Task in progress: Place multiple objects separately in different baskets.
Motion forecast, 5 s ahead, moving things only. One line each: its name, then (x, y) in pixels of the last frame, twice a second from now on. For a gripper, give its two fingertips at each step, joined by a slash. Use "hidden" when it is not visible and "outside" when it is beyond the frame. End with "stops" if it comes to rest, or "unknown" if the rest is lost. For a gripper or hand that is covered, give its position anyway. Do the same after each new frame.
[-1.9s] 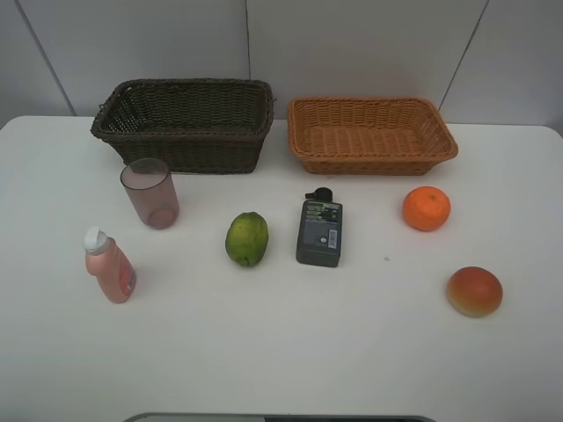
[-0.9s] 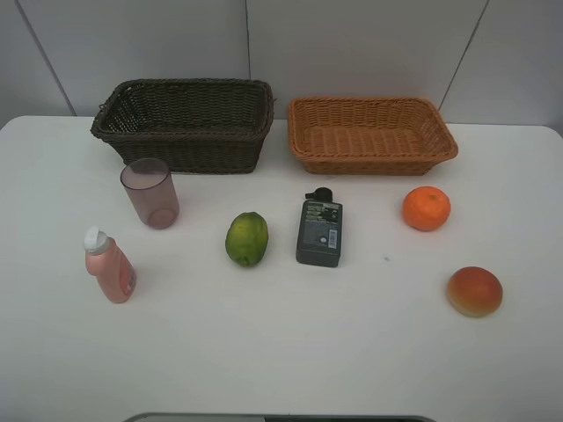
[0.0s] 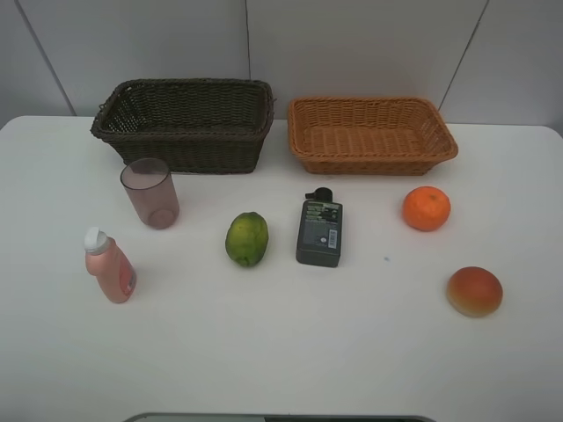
round orange-brown bun: (474, 292) (474, 292) (474, 292) (474, 292) (474, 292) (474, 292) (472, 292) (469, 292) (469, 292) (479, 235) (461, 151)
gripper: outside outside outside (459, 257)/(532, 264) (446, 278)/(517, 288) (431, 287)/(500, 296) (433, 292)/(498, 301) (439, 295)/(495, 302) (439, 295)/(494, 302) (448, 241)/(506, 246) (434, 160)/(486, 158)

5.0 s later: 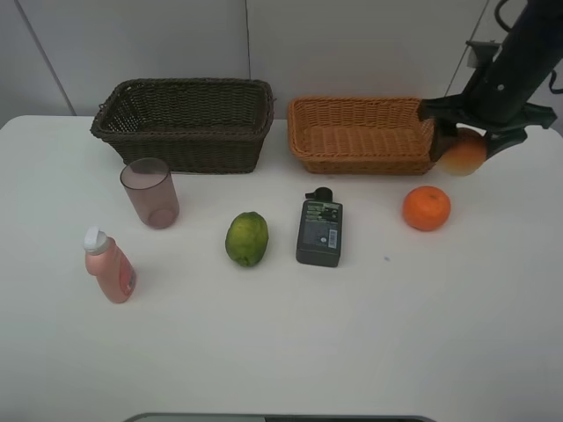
round orange-brown bun: (461, 151) (393, 119) (377, 125) (369, 119) (363, 118) stops
gripper: (434, 160)/(486, 158) (372, 126)/(415, 121) (357, 130)/(397, 127) (350, 124)/(396, 123) (375, 121)/(429, 119) (403, 158)/(464, 160) (399, 183)/(460, 182) (406, 191)/(465, 192) (405, 198)/(462, 199) (401, 206)/(456, 207) (397, 213)/(450, 214)

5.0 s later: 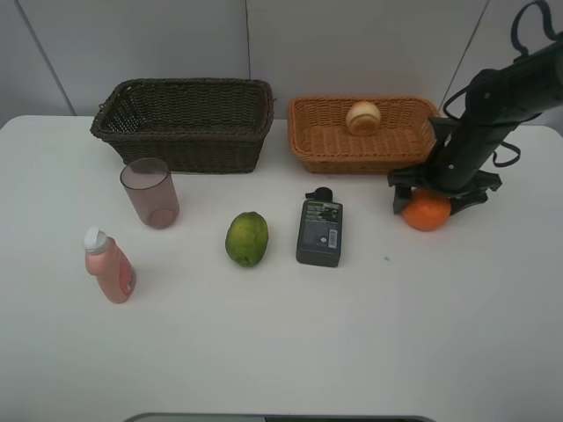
orange: (426, 208) (428, 208) (430, 206) (441, 188) (445, 136) (421, 111) (404, 123) (392, 137) stops
gripper: (397, 213)/(450, 214) (399, 213)/(452, 211) (402, 210)/(455, 207) (411, 194)/(468, 190) (413, 142)/(473, 137) (393, 118)/(447, 110) (379, 127)/(428, 120) (375, 127)/(422, 124) (365, 122)/(417, 115) (309, 148)/(366, 134) (272, 176)/(333, 166)

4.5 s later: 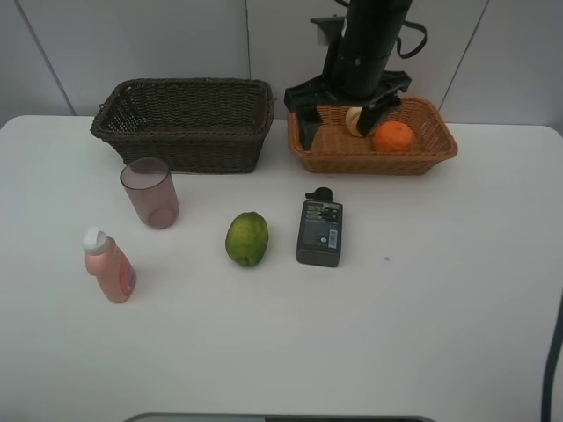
green papaya: (247, 239) (247, 239) (247, 239) (247, 239) (247, 239) (242, 241) (239, 241) (239, 235) (252, 183) (312, 129) (339, 111)
gripper: (306, 149)/(363, 135) (271, 177)/(332, 167) (235, 205)/(300, 198) (209, 229)/(277, 225) (212, 241)/(278, 238) (213, 249)/(267, 249) (215, 251)/(263, 251) (217, 245)/(263, 245) (228, 196)/(275, 192) (292, 141)/(335, 137) (318, 119)/(360, 118)

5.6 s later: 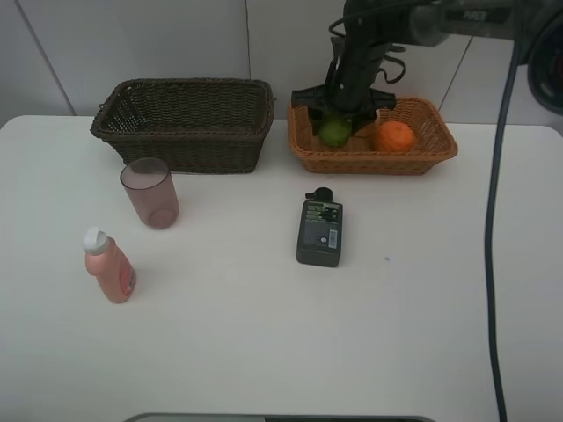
green papaya: (334, 128) (317, 125) (316, 133) stops
gripper: (316, 134)/(353, 134) (308, 133)/(357, 134) (309, 128)/(364, 128) (303, 150)/(365, 150) (297, 181)/(360, 181) (293, 211)/(354, 214) (292, 230)/(351, 234) (295, 235)/(350, 236) (300, 236)/(349, 237) stops

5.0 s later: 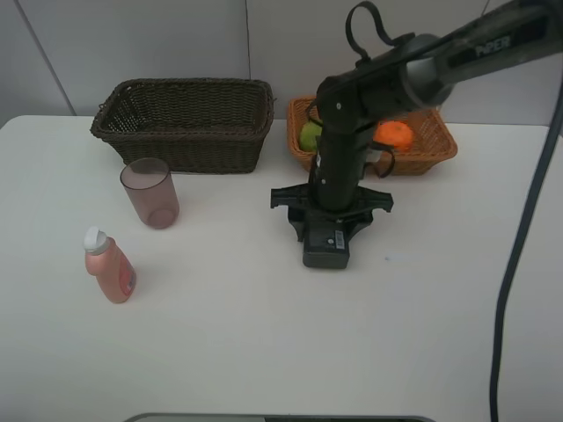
black pump bottle: (325, 229) (296, 154) (251, 102) (207, 54) (204, 91) (206, 97) (196, 117) (186, 123) stops
gripper: (300, 241)/(347, 241) (269, 171)/(322, 163) (229, 121)/(276, 115) (190, 73)/(231, 72) (190, 108)/(225, 105) (191, 113)/(228, 111) (190, 113)/(245, 111) (206, 110)/(264, 111) (286, 110)/(349, 111) (403, 112)/(471, 111) (493, 113)/(561, 111)

